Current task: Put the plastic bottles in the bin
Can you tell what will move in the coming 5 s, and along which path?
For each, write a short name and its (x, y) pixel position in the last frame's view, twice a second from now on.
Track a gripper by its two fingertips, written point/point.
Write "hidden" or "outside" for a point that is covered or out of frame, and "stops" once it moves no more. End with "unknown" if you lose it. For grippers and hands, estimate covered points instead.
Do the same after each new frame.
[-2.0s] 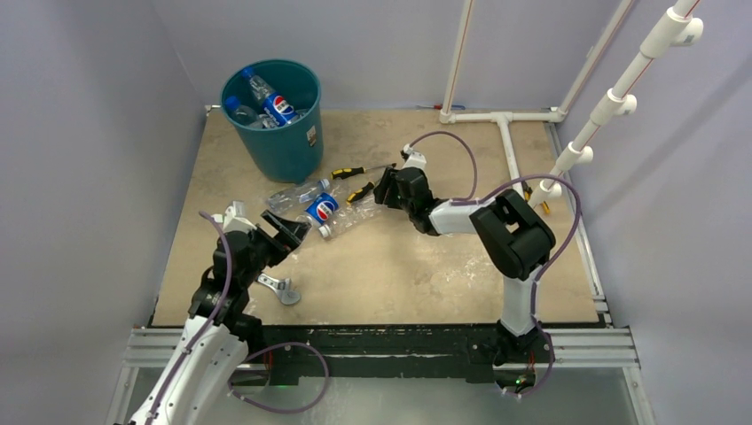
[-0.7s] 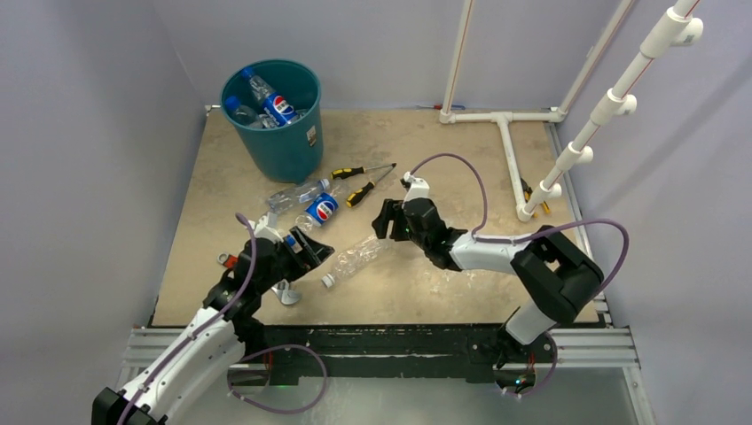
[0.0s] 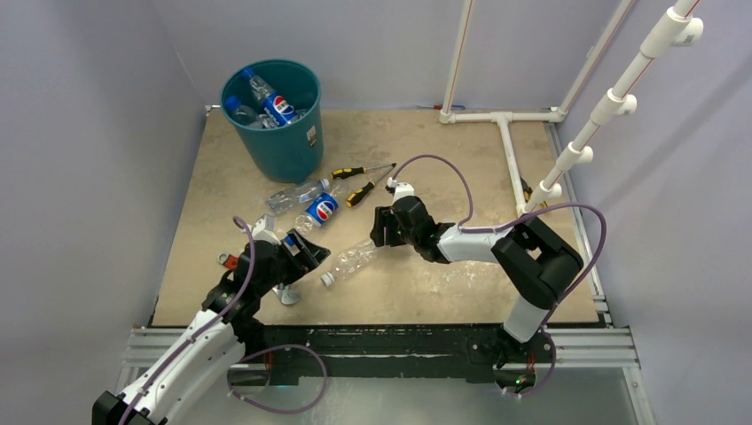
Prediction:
clear bottle with white cap: (351, 261) (351, 261) (353, 261) (355, 258) (357, 254) (359, 248) (361, 231) (362, 213) (364, 197) (361, 191) (319, 122)
robot's left gripper: (307, 264)/(327, 251) (307, 263)/(327, 250) (307, 262)/(327, 250) (307, 261)/(327, 249) (306, 261)/(326, 248) (303, 235)/(323, 223) (297, 197)/(308, 198) (314, 184)/(330, 197) (328, 174)/(345, 190) (340, 180)/(348, 187) (331, 149)/(340, 155)
robot's right gripper: (372, 234)/(389, 230) (370, 236)/(390, 232) (370, 229)/(389, 225) (377, 233)/(387, 231) (384, 236)/(385, 236) (388, 221)/(389, 221) (388, 204)/(389, 204) (391, 199)/(391, 199) (390, 200)/(390, 200) (390, 200)/(390, 200) (379, 199)/(399, 205)

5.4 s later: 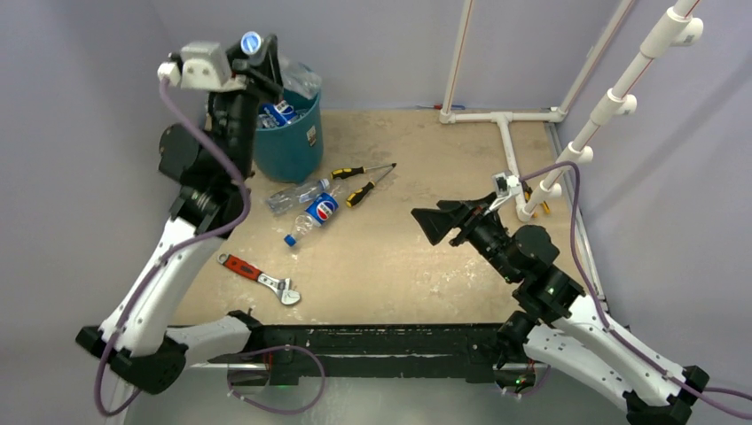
clear bottle with white cap: (288, 70) hidden hidden hidden hidden hidden (299, 94) stops
robot's left gripper: (258, 34)/(276, 35) (289, 45)/(302, 45) (288, 51)/(301, 51) (294, 63)/(306, 64) (293, 78)/(305, 78) (275, 85)/(312, 82) (237, 59)/(281, 48) (260, 175)/(295, 163) (281, 246)/(309, 228) (289, 256)/(301, 228) (287, 243)/(289, 222)
robot's right gripper: (412, 208)/(436, 201) (407, 226)/(434, 217) (405, 229)/(431, 220) (405, 228)/(432, 221) (407, 228)/(433, 221) (410, 226)/(436, 218) (409, 226)/(434, 218) (402, 234)/(426, 226) (391, 246)/(414, 240) stops

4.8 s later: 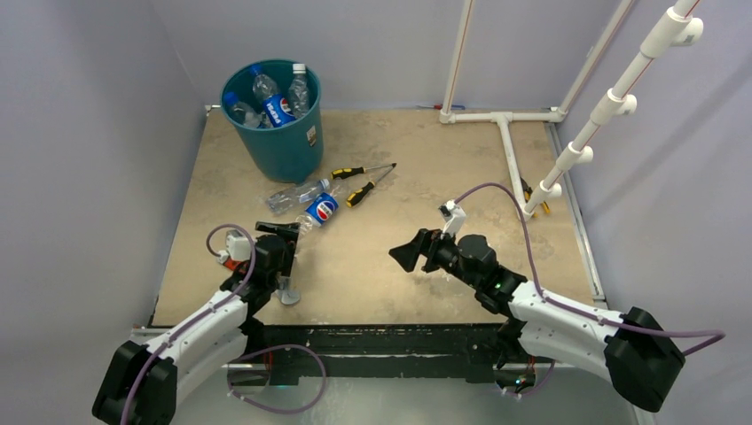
Pepsi bottle with blue cap: (318, 212) (318, 212) (319, 211) (319, 209) (320, 209) (320, 209) (320, 209) (320, 212) (322, 228) (324, 229) (331, 228)
robot's left gripper: (290, 250)/(296, 224) (284, 243)/(285, 222) (287, 245)/(287, 233) (284, 237)/(284, 234) (273, 244)/(277, 222) (282, 249)/(298, 224) (285, 247)/(298, 223) (283, 247)/(291, 224) (284, 243)/(289, 222) (288, 245)/(300, 221) (320, 253)/(331, 238)
robot's right gripper: (391, 250)/(413, 245) (392, 250)/(414, 245) (393, 250)/(415, 245) (394, 252)/(416, 247) (381, 240)/(404, 236) (343, 188)/(368, 185) (334, 177)/(356, 173) (333, 181)/(350, 176) (332, 192)/(345, 187) (340, 203)/(363, 196) (353, 236)/(376, 231)

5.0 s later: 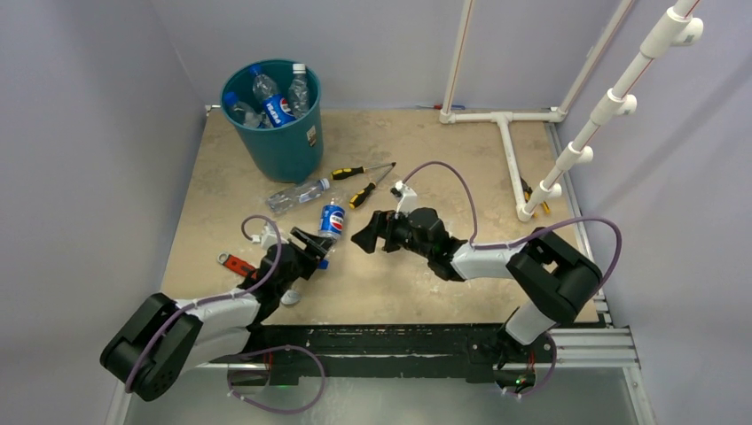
Pepsi bottle with blue cap: (331, 228) (344, 229) (344, 224) (345, 224) (354, 226) (371, 218) (372, 217) (369, 219) (358, 205) (342, 175) (348, 180)
robot's left gripper: (321, 254)/(333, 239) (337, 257)/(349, 248) (293, 243)/(310, 229) (288, 253)/(308, 239) (289, 238)/(313, 227) (330, 186)/(352, 197) (353, 184)/(371, 199) (364, 186)/(373, 194) (340, 159)/(352, 171) (357, 155)/(370, 183) (372, 193)/(371, 205)
robot's right gripper: (352, 237)/(375, 232) (350, 241)/(374, 236) (334, 245)/(362, 238) (346, 248)/(370, 240) (362, 252)/(374, 245) (384, 253)/(393, 241) (385, 254)/(393, 241) (383, 257)/(391, 242) (392, 253)/(405, 226) (390, 214)/(390, 208) (381, 162)/(386, 173)

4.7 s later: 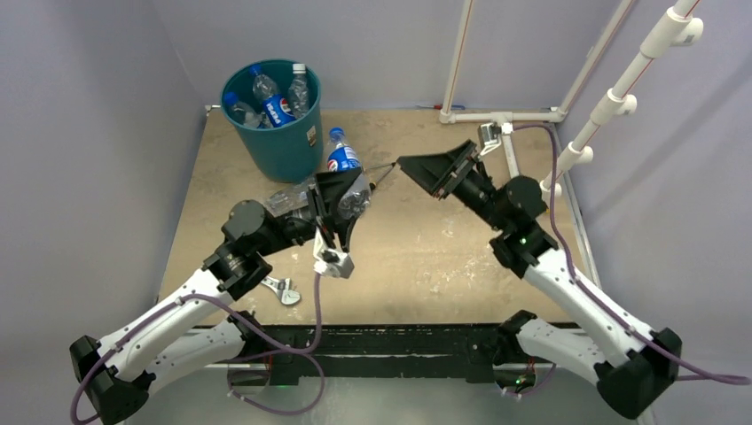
Pepsi bottle with blue cap: (347, 173) (350, 186) (353, 193) (352, 196) (350, 197) (360, 199) (419, 179) (441, 186) (432, 212) (427, 212) (425, 212)
robot's left gripper: (363, 171)/(370, 191) (374, 200)/(369, 209) (378, 210)/(371, 218) (379, 213)/(371, 220) (381, 213)/(372, 219) (383, 213)/(369, 225) (374, 206)/(371, 230) (368, 163)/(398, 201) (394, 123)/(425, 148) (429, 152)/(452, 176) (434, 161)/(440, 166)
robot's right gripper: (398, 159)/(401, 166) (372, 158)/(375, 164) (349, 173)/(357, 173) (338, 182)/(340, 181) (333, 187)/(335, 185) (335, 195)/(336, 194) (412, 146)/(416, 134) (426, 189)/(434, 176) (420, 207)/(427, 193) (411, 207)/(418, 195) (411, 207)/(418, 194)

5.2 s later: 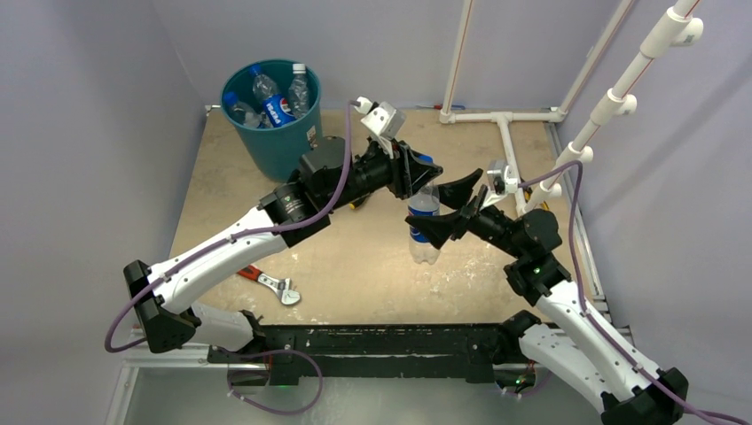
Pepsi bottle with blue cap: (424, 211) (388, 161) (322, 106) hidden (254, 109) stops
robot's left gripper: (431, 159)/(440, 166) (382, 111)/(395, 117) (276, 35)/(292, 35) (263, 21)/(278, 19) (210, 52)/(222, 46) (236, 81)/(251, 71) (197, 77)/(231, 50) (224, 181)/(248, 154) (258, 233)/(267, 205) (253, 221)/(254, 194) (265, 209)/(265, 196)
robot's right gripper: (407, 216)/(421, 189) (436, 230)/(448, 192) (422, 245)/(431, 223) (417, 248)/(426, 229) (416, 248)/(425, 229) (417, 249)/(427, 230) (415, 248)/(425, 230) (409, 241)/(418, 225) (408, 244)/(417, 229) stops

